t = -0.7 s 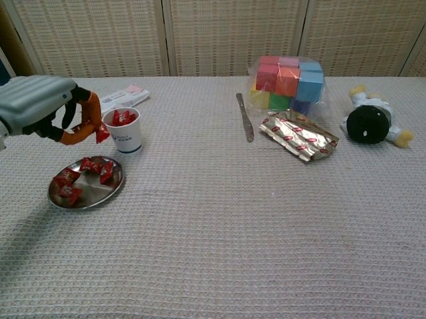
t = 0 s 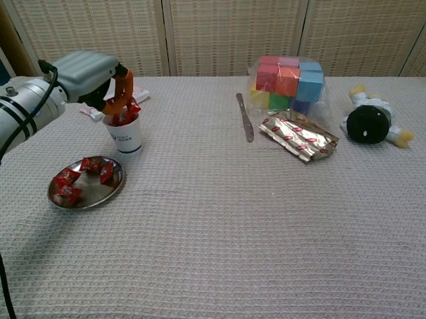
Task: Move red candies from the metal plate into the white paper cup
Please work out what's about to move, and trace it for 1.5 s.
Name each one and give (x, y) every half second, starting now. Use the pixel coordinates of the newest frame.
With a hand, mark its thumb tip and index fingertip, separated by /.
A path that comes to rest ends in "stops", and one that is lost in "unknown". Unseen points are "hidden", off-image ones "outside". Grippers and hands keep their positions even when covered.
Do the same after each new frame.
red wrapped candy: (130, 108) (131, 118) stops
red wrapped candy: (115, 106) (116, 116) stops
robot hand: (126, 100)/(128, 98) (126, 112)/(130, 110) (121, 112)/(138, 86) (45, 128)/(66, 76)

